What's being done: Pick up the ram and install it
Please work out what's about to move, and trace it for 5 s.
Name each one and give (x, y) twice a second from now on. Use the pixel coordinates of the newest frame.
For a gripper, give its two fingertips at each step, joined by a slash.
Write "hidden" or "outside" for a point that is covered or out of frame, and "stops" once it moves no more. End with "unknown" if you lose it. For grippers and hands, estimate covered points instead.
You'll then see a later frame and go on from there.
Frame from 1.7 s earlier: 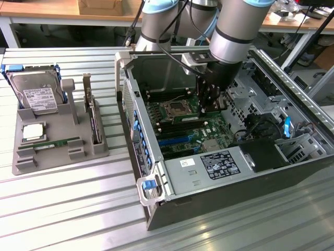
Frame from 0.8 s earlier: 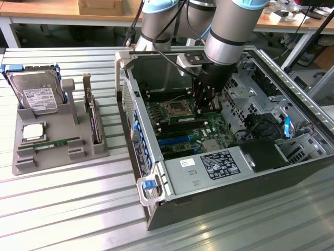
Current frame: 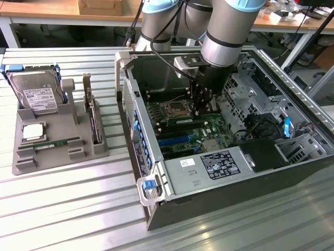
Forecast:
gripper: (194, 117)/(195, 118) (193, 117)/(193, 118) (192, 116)/(192, 117) (191, 117)/(191, 117) (190, 117)/(191, 118) (190, 118)/(190, 119) stops

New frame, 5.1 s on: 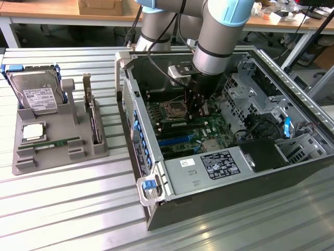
gripper: (189, 120)/(189, 121) (189, 120)/(189, 121) (189, 121)/(189, 121) (189, 121)/(189, 121) (189, 121)/(189, 121) (188, 120)/(189, 122) (189, 116)/(191, 118) (200, 116)/(200, 116) (212, 114)/(212, 114) (219, 112)/(219, 112) (223, 105)/(223, 105)

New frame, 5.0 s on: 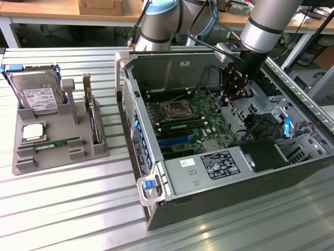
gripper: (223, 105)/(223, 105) (223, 105)/(223, 105) (219, 106)/(219, 106) (210, 111)/(210, 111) (206, 117)/(206, 117) (204, 119)/(204, 119) (206, 116)/(206, 116) (194, 117)/(195, 117) (187, 118)/(187, 118) (173, 120)/(173, 121) (169, 123)/(169, 123)

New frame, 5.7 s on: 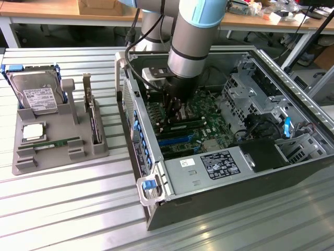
gripper: (168, 124)/(168, 124) (172, 121)/(172, 121) (185, 119)/(185, 120) (200, 117)/(200, 117) (205, 114)/(205, 114) (210, 109)/(210, 110) (215, 104)/(215, 104) (219, 97)/(219, 97) stops

